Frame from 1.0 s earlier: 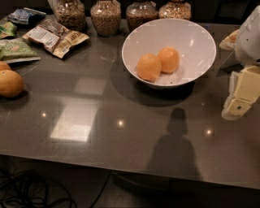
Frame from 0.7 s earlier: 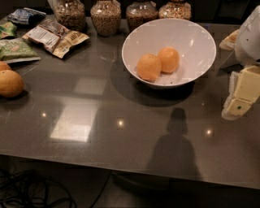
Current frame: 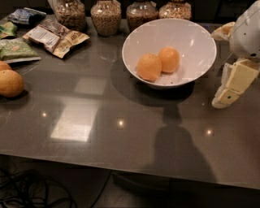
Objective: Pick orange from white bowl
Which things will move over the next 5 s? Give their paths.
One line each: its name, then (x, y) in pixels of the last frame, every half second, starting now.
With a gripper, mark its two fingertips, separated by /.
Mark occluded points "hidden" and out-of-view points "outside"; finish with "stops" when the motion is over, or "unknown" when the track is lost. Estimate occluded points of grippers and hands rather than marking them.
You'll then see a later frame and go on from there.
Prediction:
robot gripper: (212, 36)/(216, 105) (189, 22)/(197, 88) (168, 5)/(182, 70) (159, 3)/(179, 67) (151, 2)/(176, 63) (143, 18)/(165, 60) (145, 37)/(162, 65) (147, 45)/(165, 71) (146, 50)/(163, 75) (143, 53)/(160, 77) (142, 55)/(159, 79)

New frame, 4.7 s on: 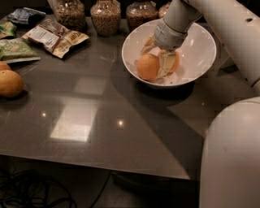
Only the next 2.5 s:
robot gripper: (142, 54)/(159, 78) (141, 56)/(159, 80) (141, 58)/(159, 81) (139, 59)/(158, 82) (138, 61)/(157, 83) (138, 60)/(155, 81)

